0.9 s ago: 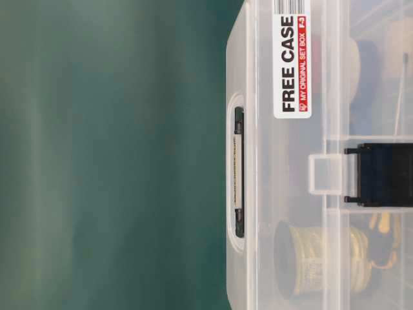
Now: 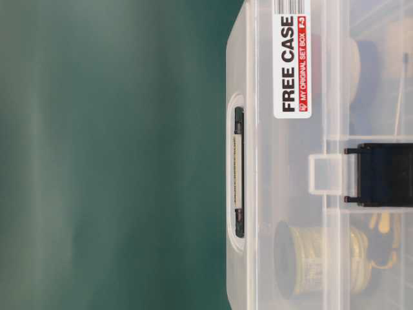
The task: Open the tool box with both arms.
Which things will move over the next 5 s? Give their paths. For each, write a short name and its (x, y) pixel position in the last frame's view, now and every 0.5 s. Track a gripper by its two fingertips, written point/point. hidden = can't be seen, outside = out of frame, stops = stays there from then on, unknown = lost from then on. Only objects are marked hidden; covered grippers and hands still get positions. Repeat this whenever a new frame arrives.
translucent plastic toolbox lid: (274, 169) (274, 169) (275, 170) (270, 170) (258, 170) (233, 169) (207, 169) (196, 168) (201, 168) (208, 168) (218, 167)
right gripper: outside outside outside outside outside outside outside (188, 17)/(59, 0) (191, 33)/(63, 1) (197, 39)/(71, 6) (203, 42)/(77, 8)

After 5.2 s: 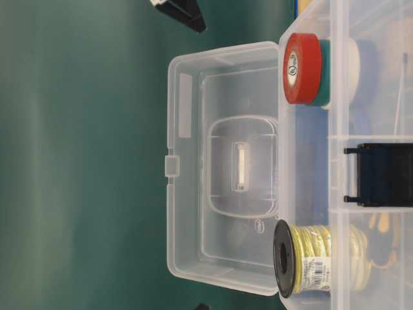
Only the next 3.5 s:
right gripper: (204, 31)/(77, 0) (204, 21)/(78, 0) outside outside outside outside outside outside

